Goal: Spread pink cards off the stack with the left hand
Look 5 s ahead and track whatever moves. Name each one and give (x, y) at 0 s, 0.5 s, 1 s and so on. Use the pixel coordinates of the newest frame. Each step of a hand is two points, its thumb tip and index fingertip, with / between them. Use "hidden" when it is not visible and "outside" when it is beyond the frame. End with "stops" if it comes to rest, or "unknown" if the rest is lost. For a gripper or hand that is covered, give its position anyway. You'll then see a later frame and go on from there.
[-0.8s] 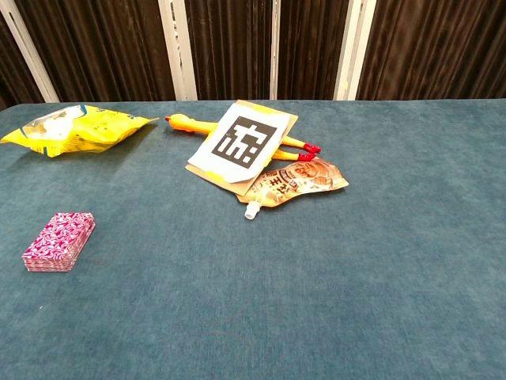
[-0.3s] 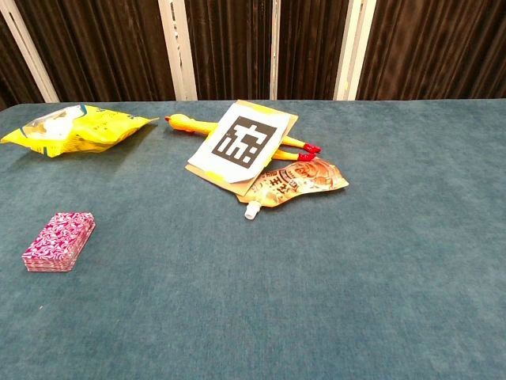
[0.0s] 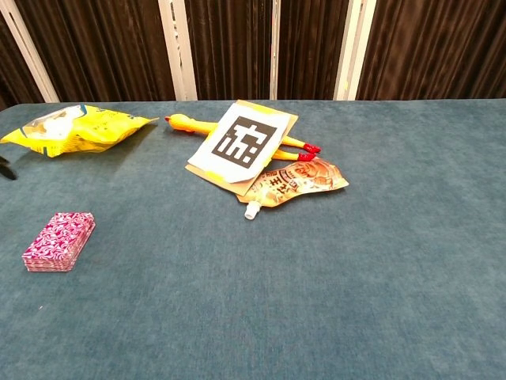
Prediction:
thick packet of pink cards: (59, 238) (59, 238) (59, 238) (64, 237) (82, 232) (122, 231) (147, 240) stops
thin packet of pink cards: (61, 243) (61, 243) (61, 243) (62, 243) (63, 243) (65, 242) (65, 242) (65, 242) (65, 242) (68, 241) (70, 226)
left robot hand: (0, 237)/(15, 178) (21, 264)/(70, 199) (40, 270)/(84, 210) (46, 265)/(84, 210) (65, 258)/(101, 206) (104, 259)/(142, 199) (127, 268)/(165, 196) (66, 270)/(109, 204) (43, 275)/(86, 213) (51, 272)/(87, 218) (57, 254)/(89, 204)

